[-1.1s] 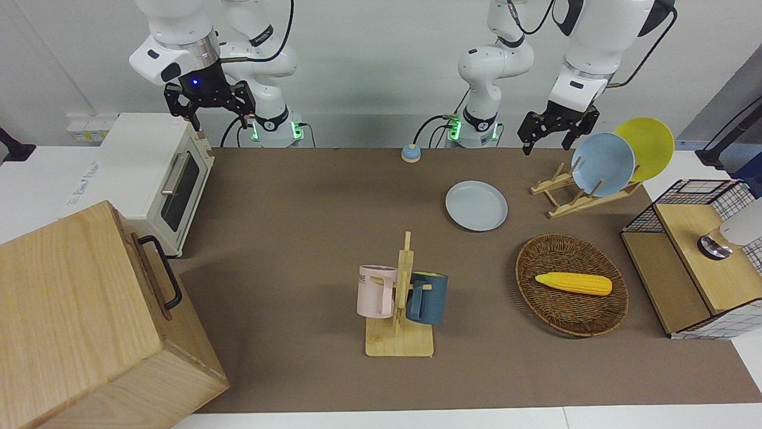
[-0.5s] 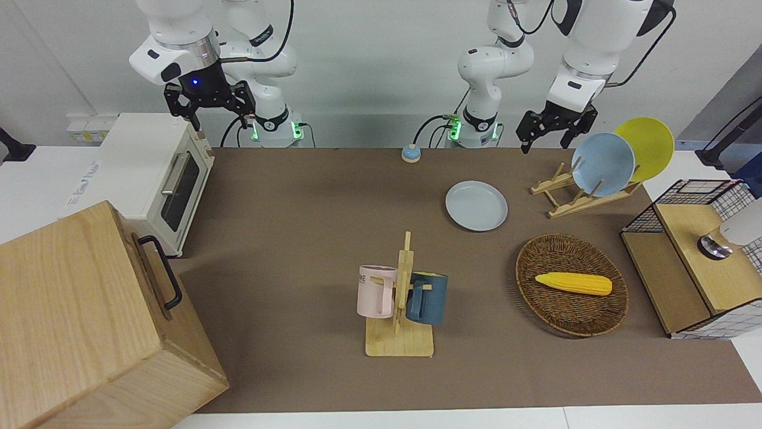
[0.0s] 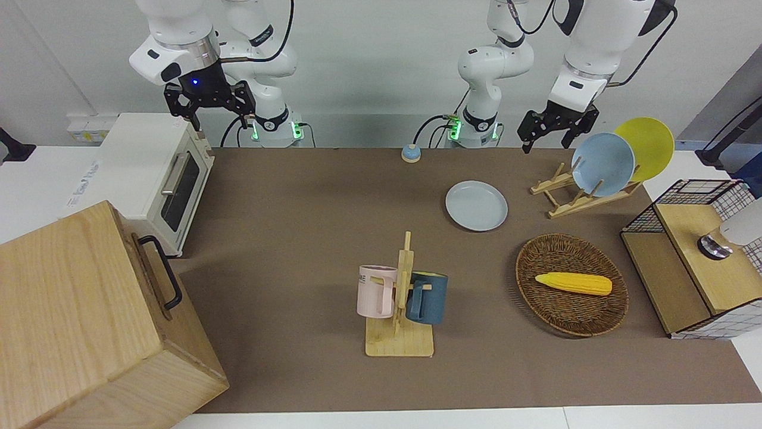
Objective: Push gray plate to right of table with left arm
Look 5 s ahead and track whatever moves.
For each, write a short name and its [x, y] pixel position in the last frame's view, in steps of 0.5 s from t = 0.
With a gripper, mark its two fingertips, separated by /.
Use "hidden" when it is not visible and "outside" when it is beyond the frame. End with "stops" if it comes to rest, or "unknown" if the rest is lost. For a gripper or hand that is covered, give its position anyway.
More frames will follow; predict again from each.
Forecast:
gray plate: [476, 205] [476, 205] [476, 205] [476, 205] [476, 205] [476, 205] [476, 205] [476, 206] [475, 208] [474, 210] [455, 211]
right gripper: [526, 153]/[566, 149] [530, 153]/[569, 148] [532, 161]/[563, 157] [533, 171]/[555, 168] [532, 182]/[544, 179] [514, 194]/[520, 193] [502, 205]/[506, 204] [498, 207]/[501, 208] [497, 207]/[500, 208] [495, 207]/[499, 209] [476, 207]/[480, 209]

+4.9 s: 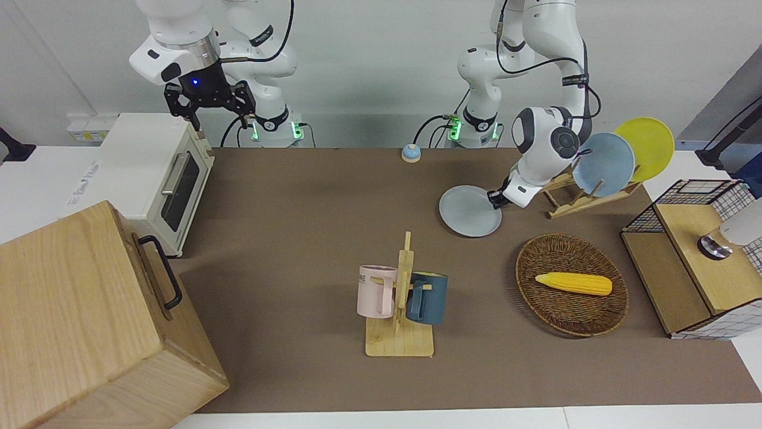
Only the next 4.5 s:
gray plate: [470, 211] [413, 211] [370, 211] [350, 211] [343, 211] stops
right gripper: [492, 207]/[495, 209] [435, 207]/[439, 208] [394, 206]/[399, 207] [374, 206]/[378, 208] [363, 207]/[374, 209] [358, 204]/[385, 207] [399, 199]/[430, 198] [494, 193]/[526, 192] [515, 165]/[551, 164] [526, 144]/[564, 144]

